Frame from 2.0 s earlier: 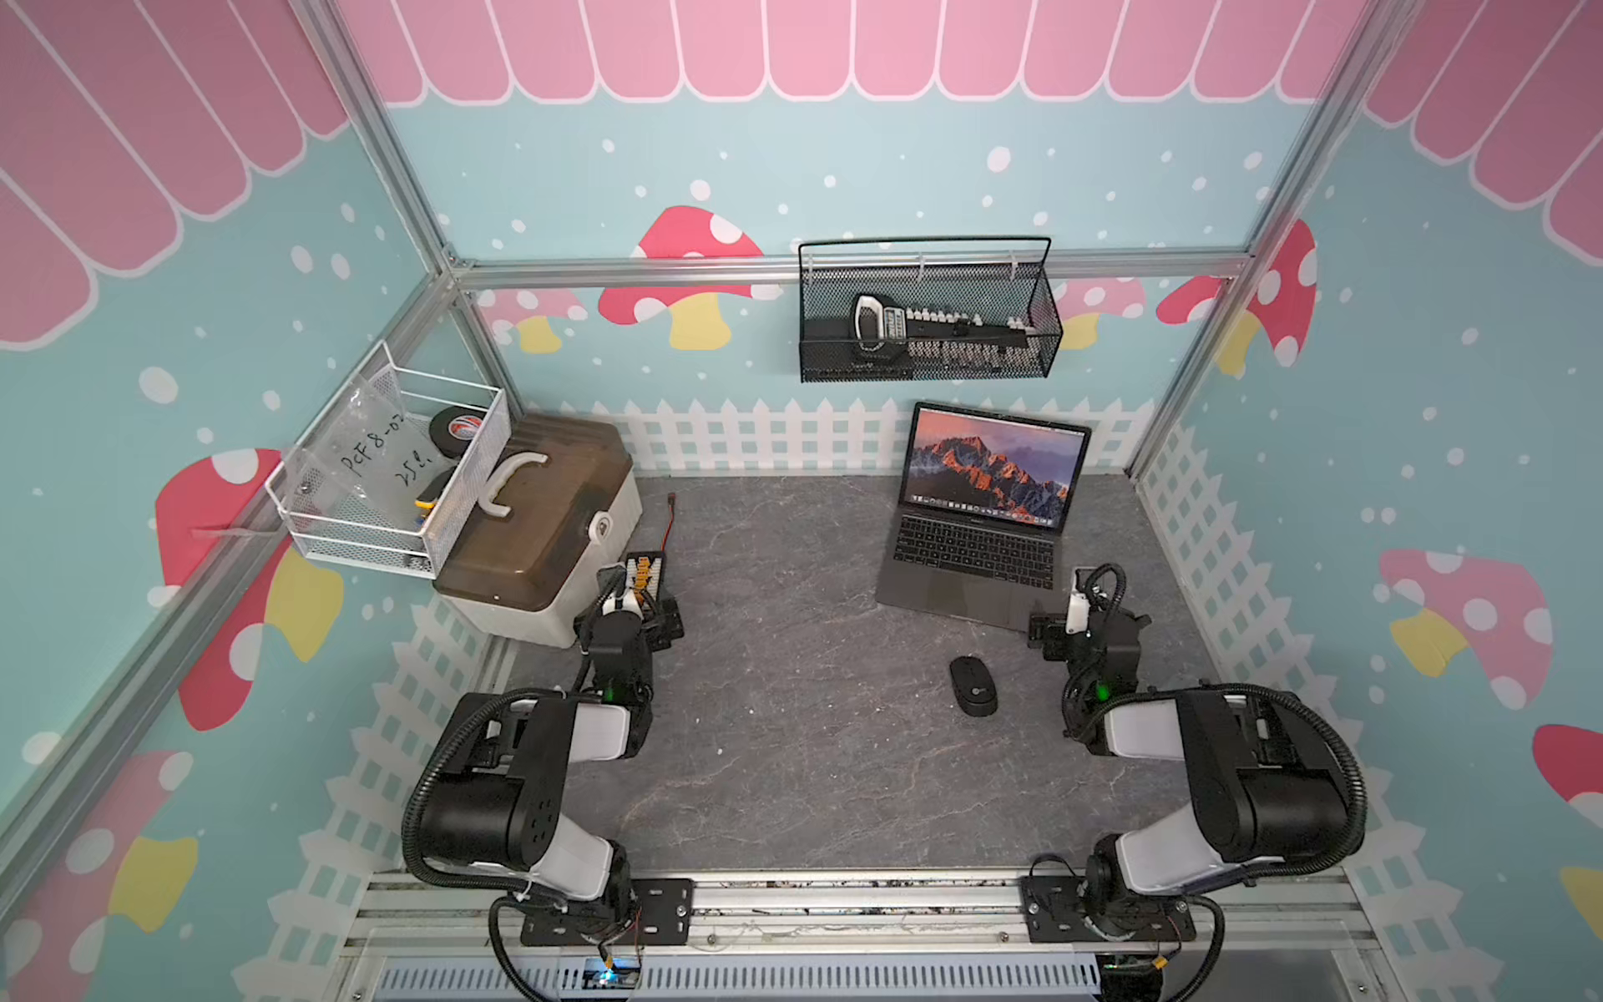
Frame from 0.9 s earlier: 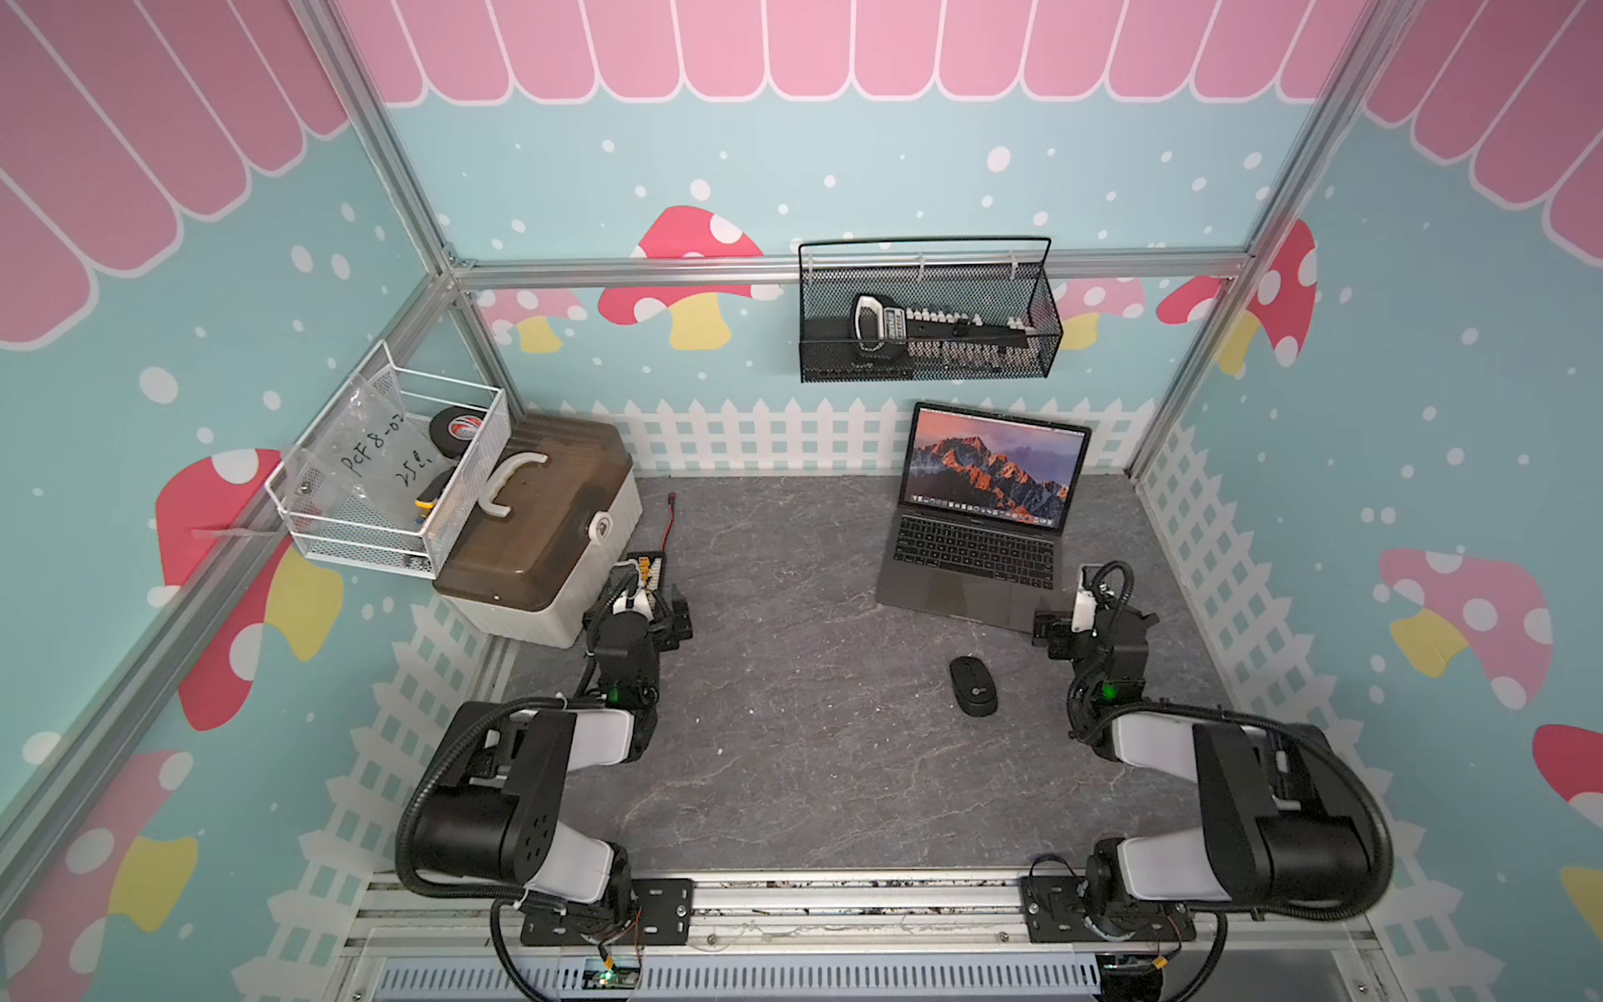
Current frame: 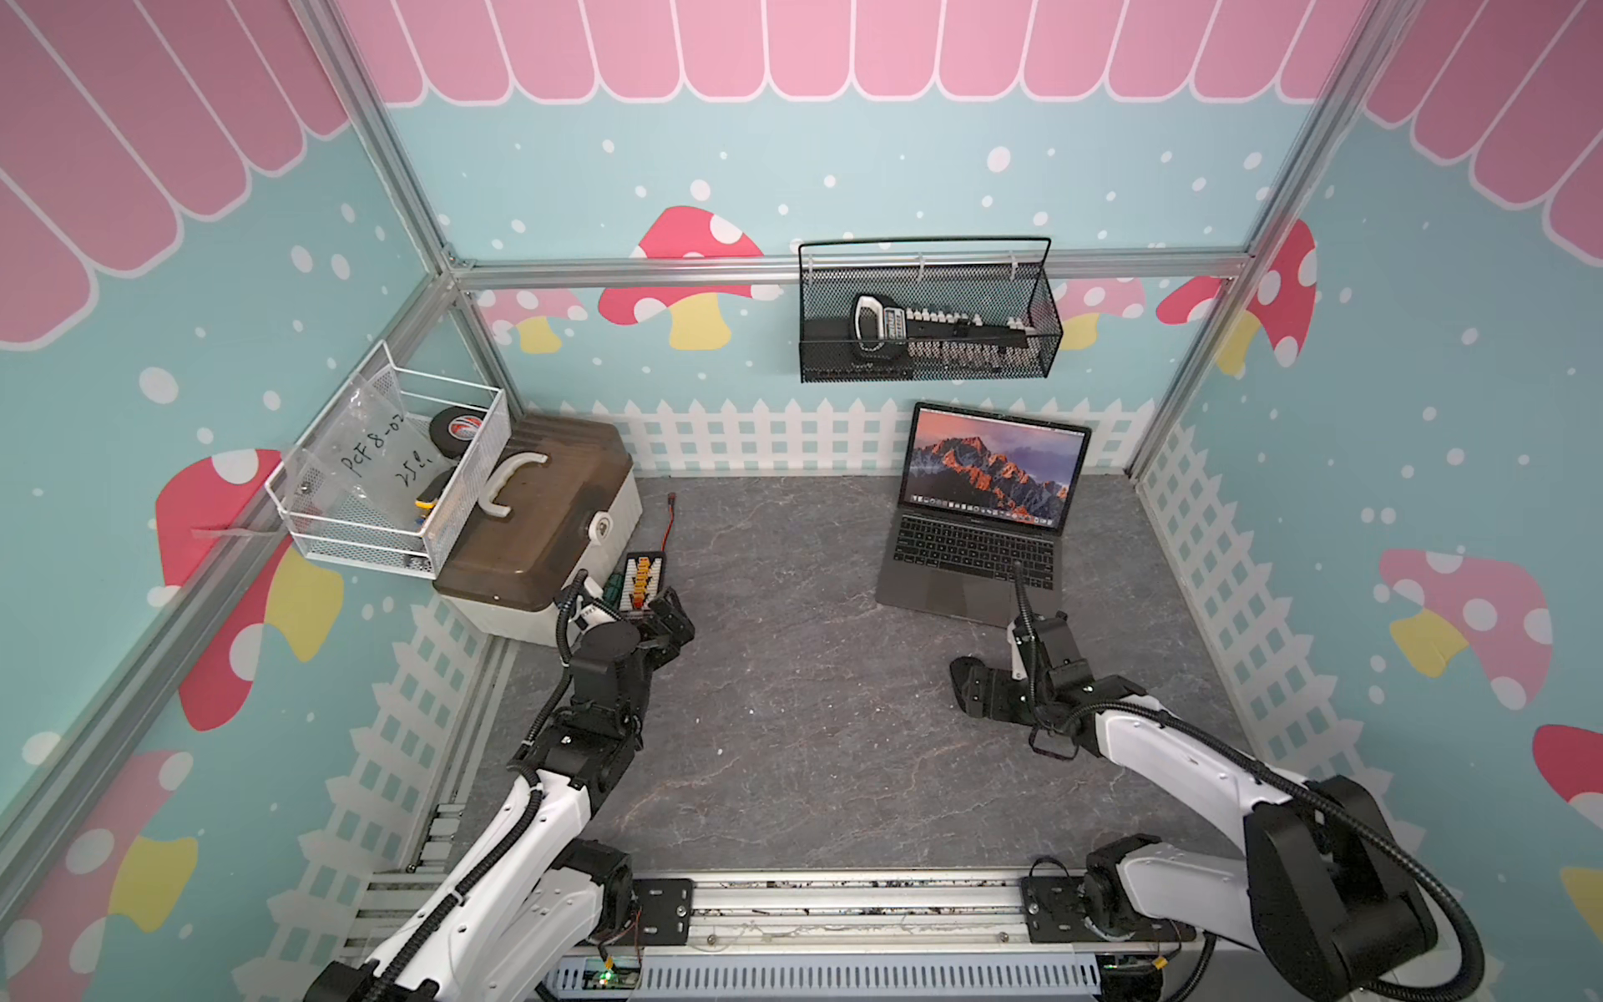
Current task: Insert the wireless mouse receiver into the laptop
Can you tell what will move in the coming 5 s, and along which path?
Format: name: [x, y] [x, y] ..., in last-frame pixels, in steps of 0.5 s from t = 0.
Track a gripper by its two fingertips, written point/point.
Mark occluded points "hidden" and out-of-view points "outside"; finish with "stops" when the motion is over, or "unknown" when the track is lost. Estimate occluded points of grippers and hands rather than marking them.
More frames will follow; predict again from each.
black wireless mouse: [972, 684] [967, 686] [964, 686] [966, 632] [950, 630] [933, 649] [909, 660] [866, 664] stops
black battery cover: hidden hidden hidden hidden hidden hidden [924, 661] [888, 654] stops
robot's left gripper: [618, 624]/[671, 591] [637, 636]/[684, 602] [658, 634]/[702, 603] [753, 605]/[808, 621] [899, 587]/[918, 650] [921, 634]/[923, 665] [902, 664]/[905, 675] [860, 680]/[865, 688] stops
robot's right gripper: [965, 691]/[1024, 700] [951, 694]/[1003, 692] [953, 695]/[989, 692] [962, 627]/[996, 628] [939, 646]/[968, 640] [916, 668]/[942, 660] [901, 655]/[932, 645] [896, 675]/[918, 623] [887, 678]/[897, 635] [879, 675]/[889, 640] [886, 663]/[894, 641]

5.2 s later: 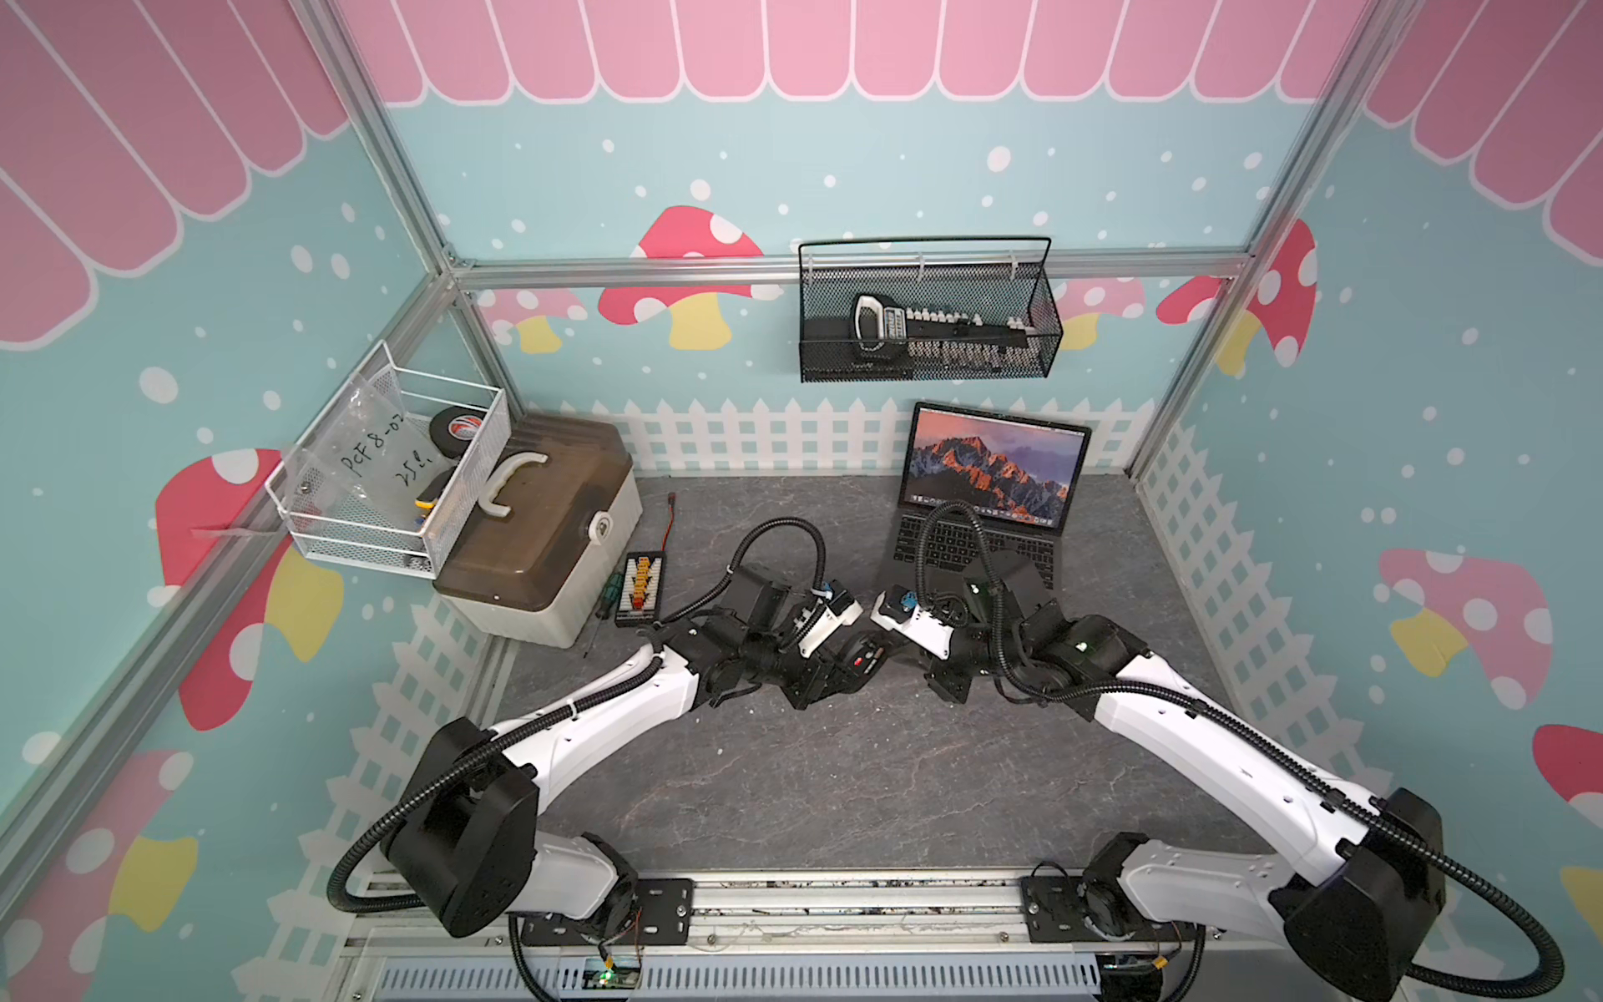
black wireless mouse: [854, 659] [850, 649] [842, 638] [820, 621] [799, 612] [796, 590] [813, 547] [822, 539] stops
black battery cover: [877, 646] [916, 642] [959, 654] [1005, 704] [1017, 711] stops
robot's left gripper: [851, 676]/[856, 683] [849, 664]/[855, 672] [838, 649]/[845, 655] [821, 634]/[829, 640] [803, 628]/[812, 631] [792, 604]/[803, 605] [814, 556]/[826, 557] [812, 531]/[824, 533] [829, 546]/[840, 549] stops
robot's right gripper: [894, 653]/[895, 651] [909, 652]/[910, 649] [954, 649]/[957, 648] [1002, 716]/[1011, 712] [955, 673]/[1007, 662] [910, 596]/[957, 613] [884, 535]/[900, 561] [872, 511]/[874, 534] [851, 516]/[853, 532] [839, 522]/[841, 530] [838, 520]/[839, 527]

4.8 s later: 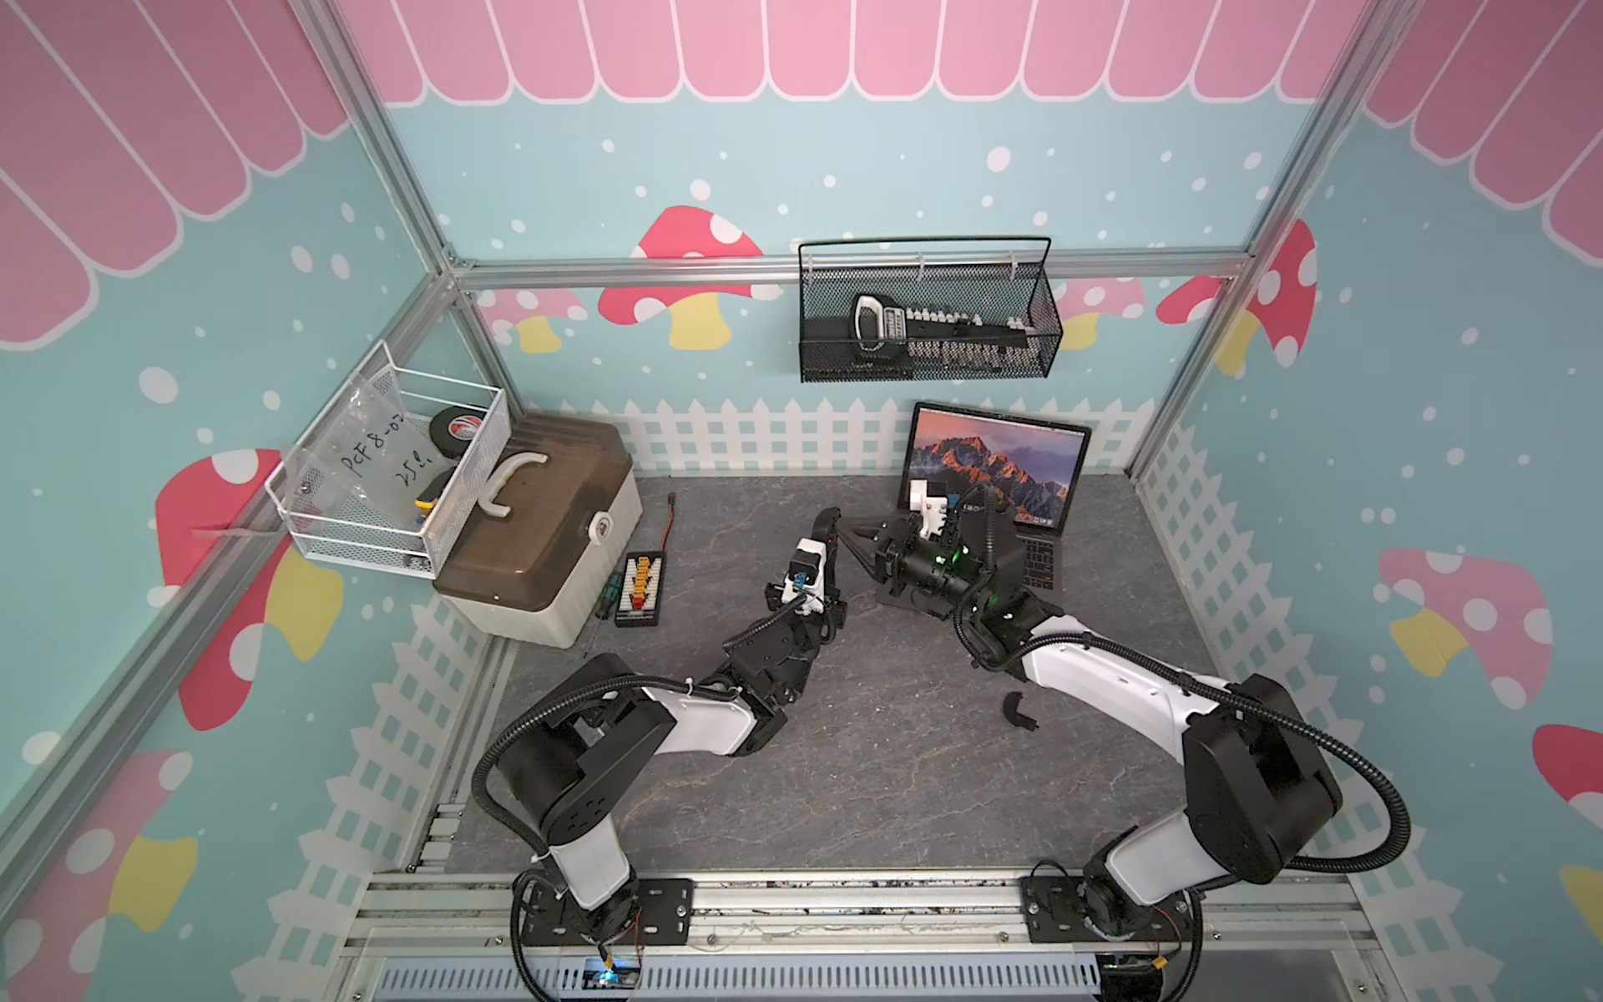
black wireless mouse: [824, 539] [824, 538] [824, 536] [833, 538] [832, 534] [847, 546] [835, 544] [834, 546] [832, 579] [842, 653] [858, 713]
robot's left gripper: [824, 543]/[835, 546] [824, 541]/[836, 544] [823, 539]/[835, 542] [829, 541]/[841, 545] [829, 536]/[840, 540] [838, 546]/[849, 552] [828, 545]/[840, 550] [830, 546]/[841, 550] [807, 571]/[818, 576] [836, 650]/[843, 660] [846, 700]/[846, 710]
robot's right gripper: [837, 522]/[838, 530] [838, 519]/[840, 526] [835, 522]/[838, 529] [849, 530]/[854, 538] [871, 548]/[878, 556] [874, 518]/[891, 545] [857, 525]/[864, 550] [849, 517]/[850, 541] [905, 567]/[924, 597] [911, 636]/[959, 631] [934, 629]/[978, 611]

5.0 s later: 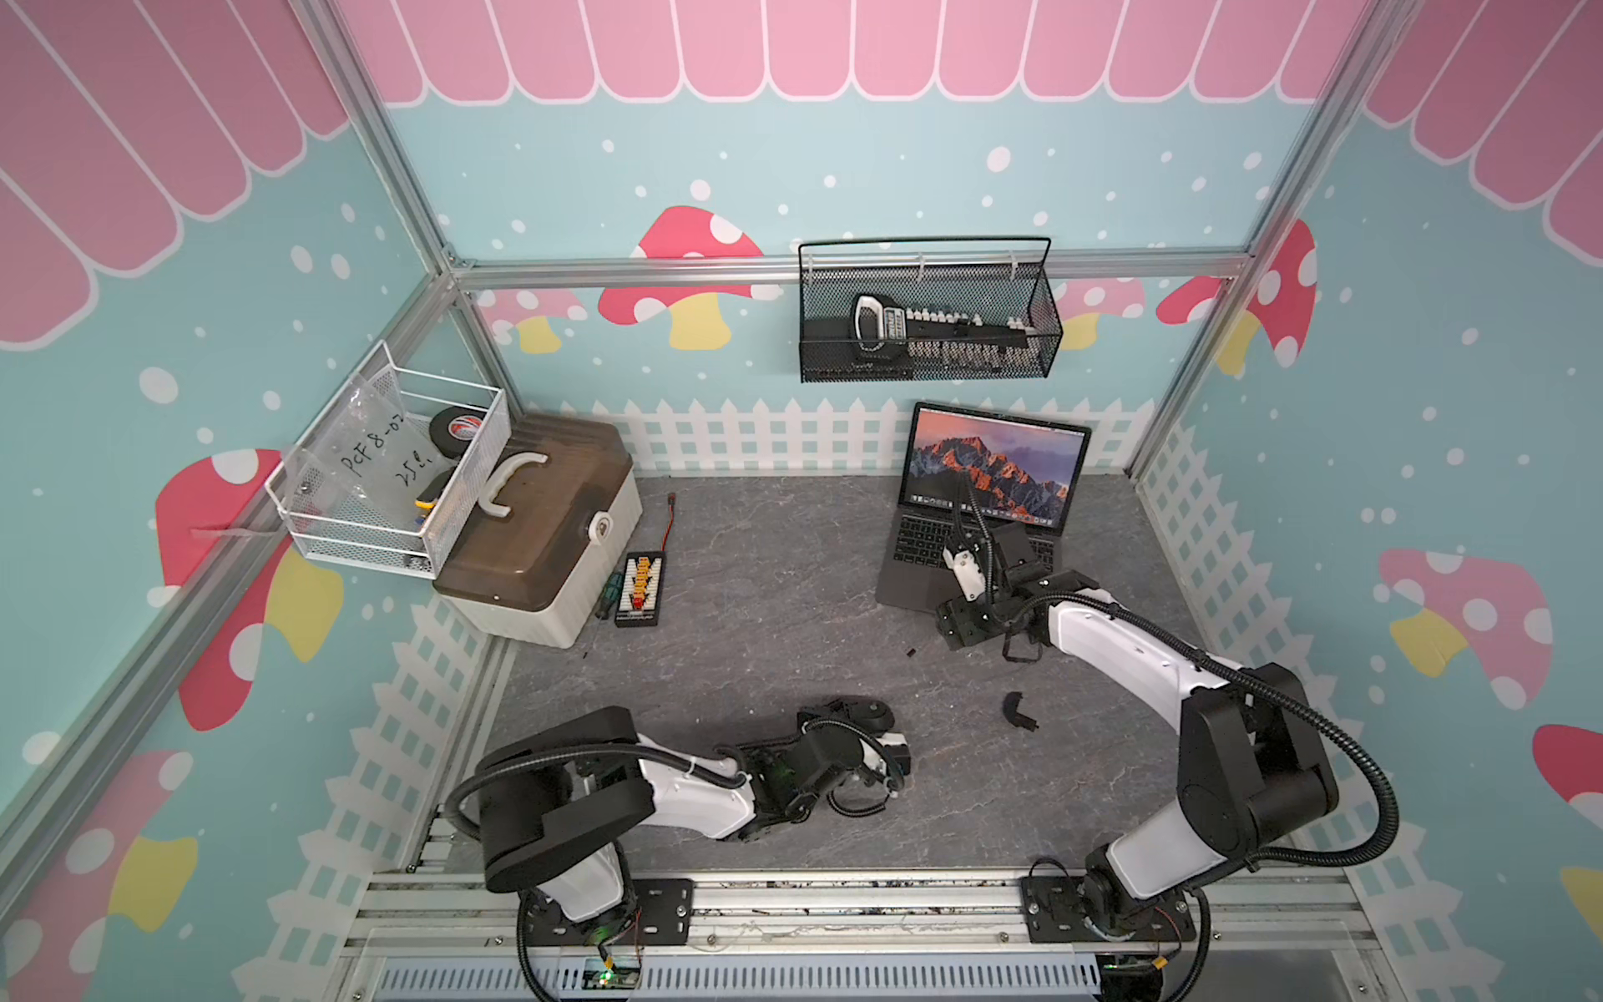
open gray laptop: [982, 516] [982, 516] [982, 516] [982, 516] [981, 516] [965, 514] [959, 514] [922, 513] [829, 529] stops
robot's left gripper: [846, 704]/[846, 714] [860, 704]/[852, 737] [846, 623]/[879, 685] [871, 560]/[915, 559] [886, 563]/[920, 556] [861, 566]/[894, 559] [828, 558]/[861, 552] [814, 570]/[838, 566] [712, 575]/[741, 567] [701, 573]/[743, 561] [666, 602]/[717, 577]
robot's right gripper: [937, 626]/[982, 609] [962, 602]/[1011, 592] [1052, 591]/[1106, 615] [1040, 578]/[1079, 601] [1036, 580]/[1061, 594] [1021, 585]/[1039, 592] [1010, 585]/[1030, 592] [970, 586]/[987, 591] [862, 624]/[880, 626] [853, 654]/[876, 649] [894, 643]/[896, 642]

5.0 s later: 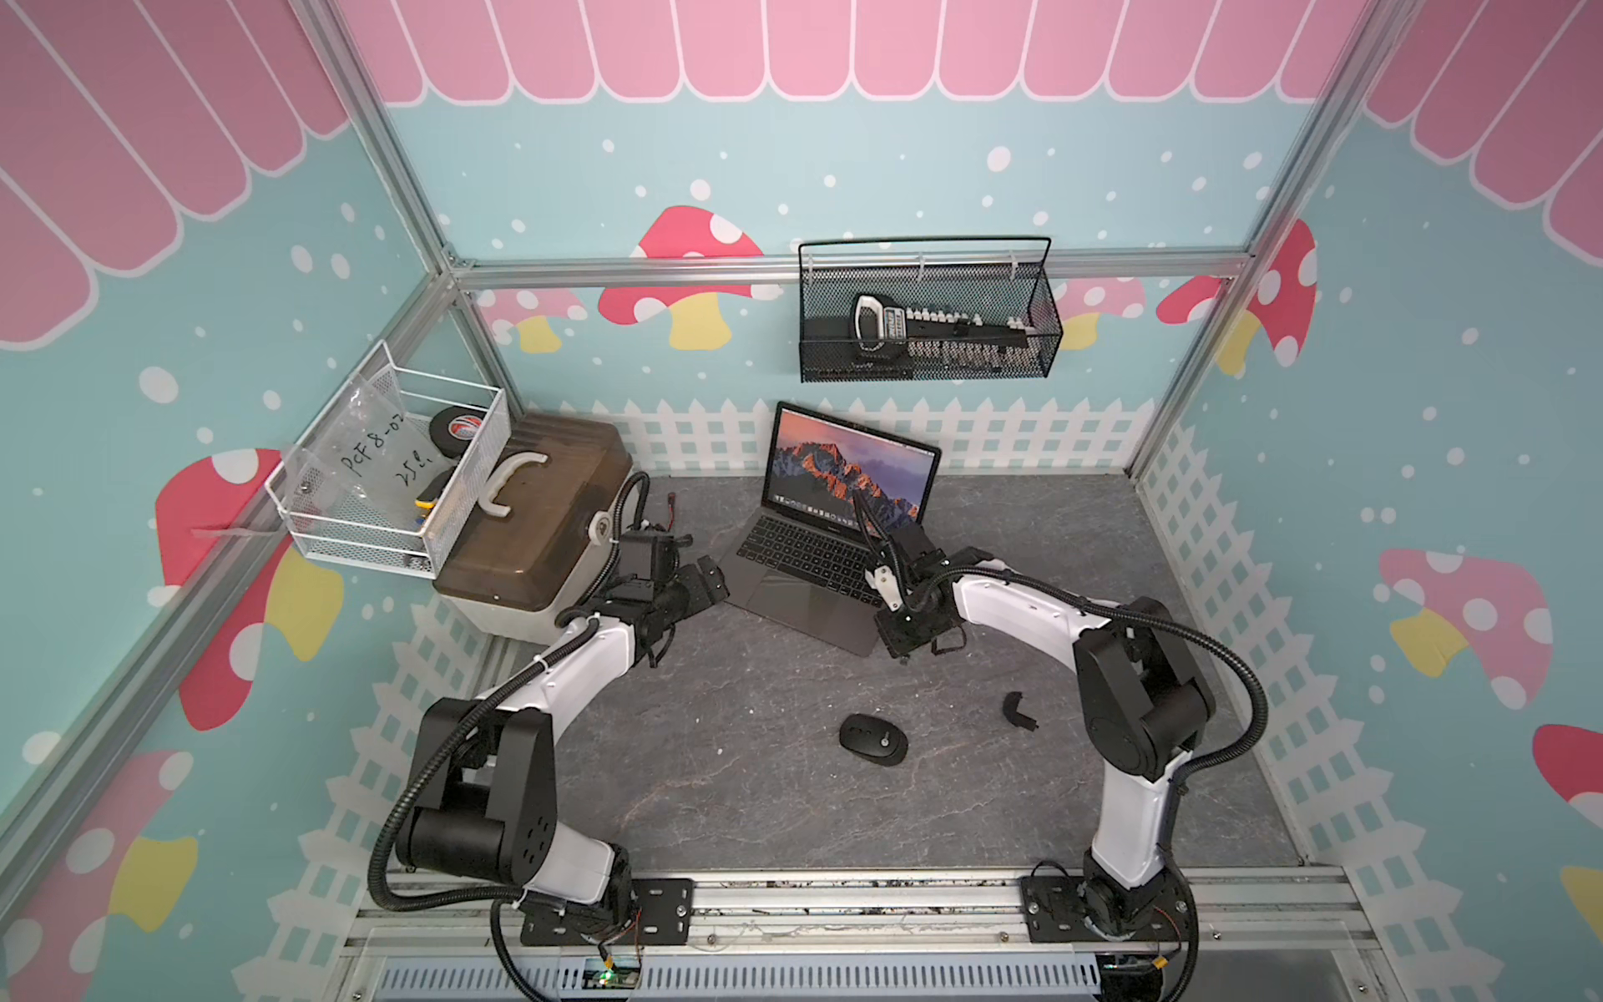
robot's left gripper: [669, 600]/[720, 574] [651, 611]/[703, 583] [658, 618]/[708, 589] [655, 608]/[705, 579] [652, 609]/[702, 579] [652, 610]/[702, 581] [650, 611]/[701, 583] [650, 610]/[701, 582] [668, 609]/[715, 580] [698, 540]/[742, 512] [692, 541]/[736, 515]
robot's right gripper: [894, 641]/[895, 640] [904, 651]/[906, 650] [930, 665]/[932, 664] [919, 668]/[934, 645] [929, 680]/[931, 660] [924, 675]/[926, 656] [923, 673]/[925, 659] [922, 669]/[925, 660] [932, 659]/[934, 653] [924, 593]/[927, 587] [919, 583]/[921, 578]

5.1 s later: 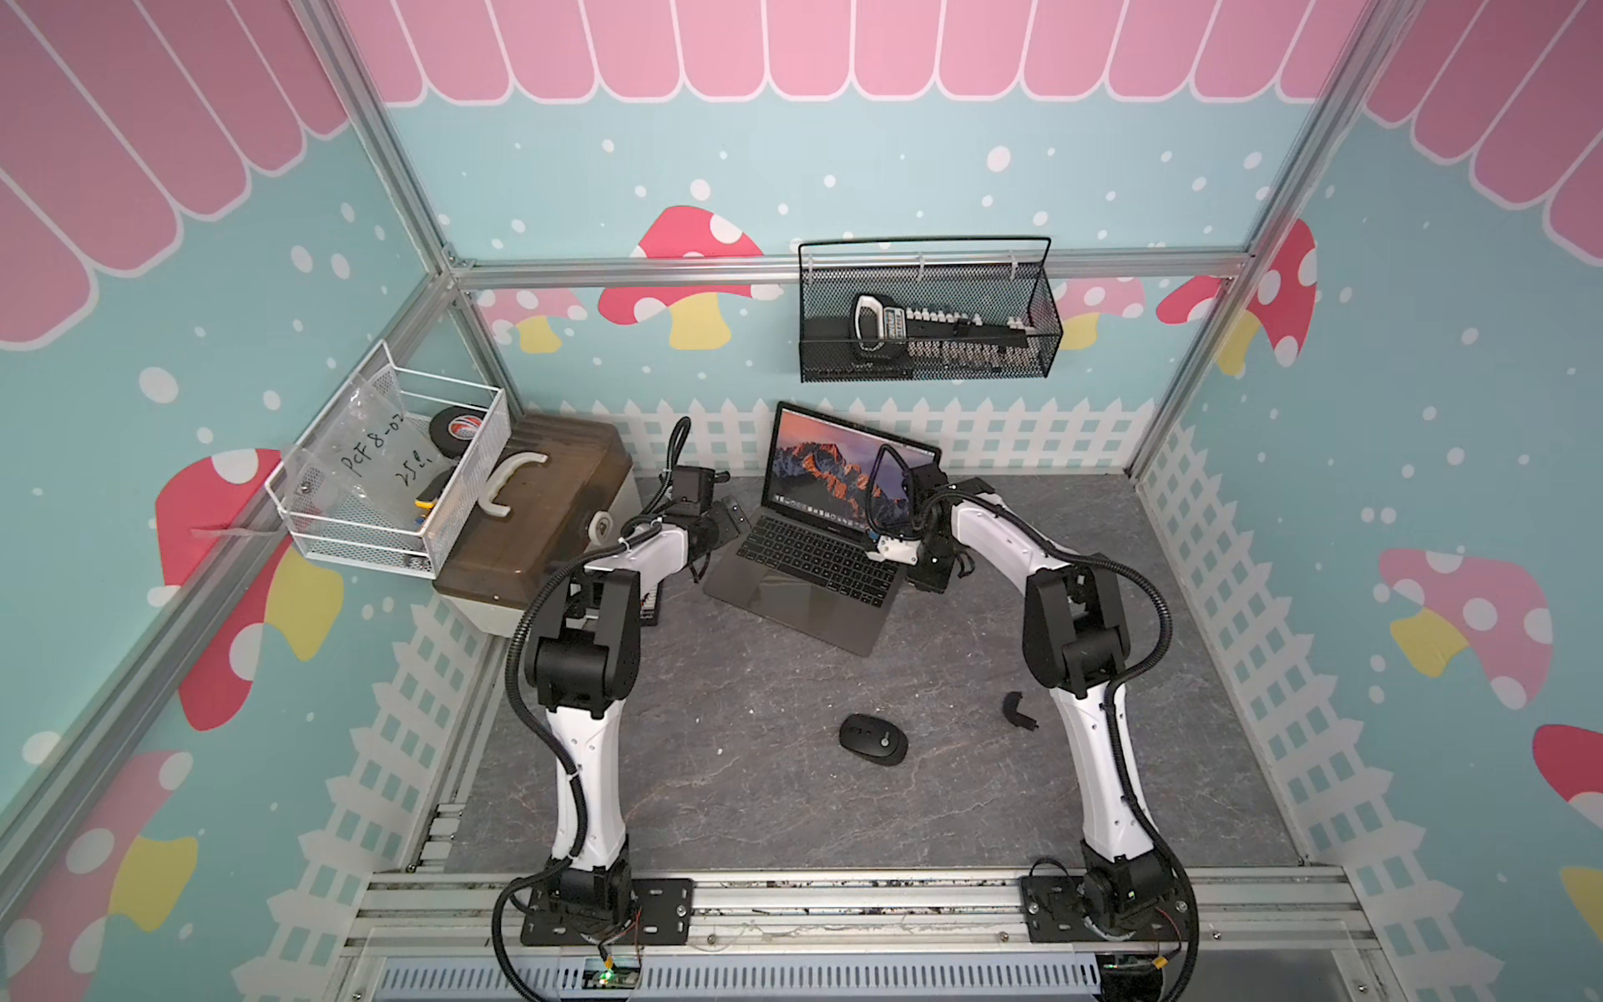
robot's left gripper: [692, 543]/[736, 517] [696, 551]/[740, 527] [695, 553]/[740, 528] [697, 553]/[741, 528] [702, 551]/[746, 529] [705, 551]/[749, 529] [705, 552]/[749, 530] [720, 553]/[768, 537] [719, 553]/[767, 538] [711, 533]/[759, 516] [716, 535]/[762, 518]
robot's right gripper: [921, 587]/[923, 582] [916, 588]/[917, 583] [913, 589]/[915, 583] [912, 589]/[914, 584] [911, 589]/[913, 584] [907, 588]/[909, 583] [906, 587]/[909, 582] [904, 586]/[906, 582] [898, 587]/[905, 575] [885, 551]/[935, 545] [875, 556]/[917, 576]

